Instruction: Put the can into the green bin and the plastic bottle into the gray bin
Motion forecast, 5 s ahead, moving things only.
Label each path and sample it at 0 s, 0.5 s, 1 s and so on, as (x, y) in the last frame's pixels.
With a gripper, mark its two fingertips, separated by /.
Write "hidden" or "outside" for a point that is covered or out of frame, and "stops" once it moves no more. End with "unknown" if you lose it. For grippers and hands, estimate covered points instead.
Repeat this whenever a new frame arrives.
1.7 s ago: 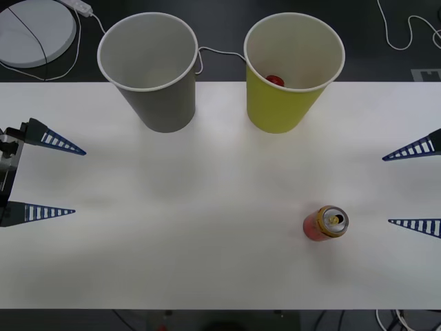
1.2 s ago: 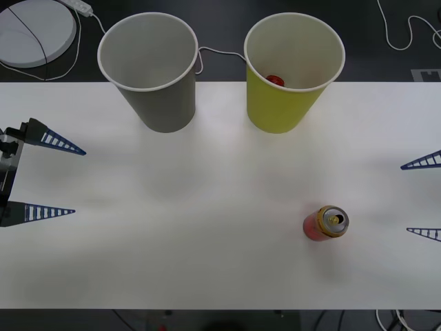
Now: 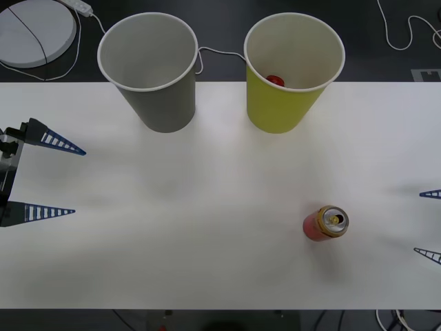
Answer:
red and gold Coca-Cola can: (326, 223) (326, 223) (326, 223) (326, 223) (326, 223) (326, 223) (326, 223) (324, 224) (331, 219) (348, 207) (359, 195)
robot's right gripper: (417, 249)/(421, 198) (397, 252)/(404, 203) (382, 257)/(392, 211) (355, 258)/(366, 213) (332, 255)/(346, 212) (310, 250)/(326, 209) (299, 248)/(315, 208) (304, 233)/(309, 221) (313, 225)/(316, 214) (332, 216)/(335, 205) (342, 205)/(345, 194)

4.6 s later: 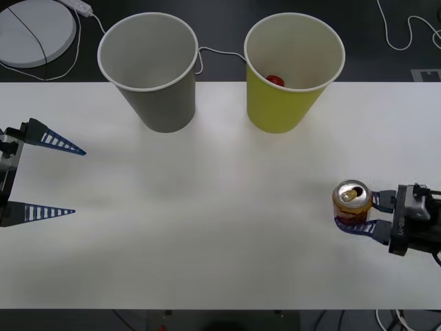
red and gold Coca-Cola can: (352, 204) (361, 193) (378, 173) (388, 134) (369, 82) (335, 45) (311, 34) (303, 51) (297, 72) (294, 84) (294, 84)
robot's right gripper: (335, 213)/(337, 202) (344, 203)/(347, 192) (364, 189)/(367, 178) (371, 150)/(376, 140) (352, 100)/(356, 91) (321, 60)/(327, 52) (299, 54)/(305, 48) (287, 54)/(300, 41) (291, 56)/(311, 22) (321, 83)/(330, 39) (362, 124)/(360, 67)

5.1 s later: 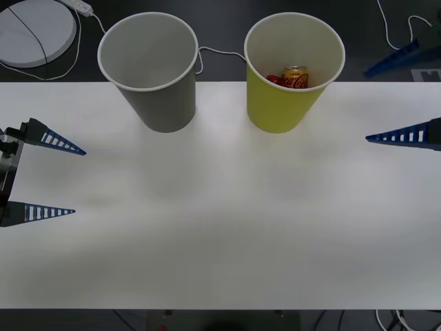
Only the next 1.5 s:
robot's right gripper: (370, 138)/(367, 79) (392, 176)/(385, 116) (397, 198)/(389, 140) (395, 219)/(386, 162)

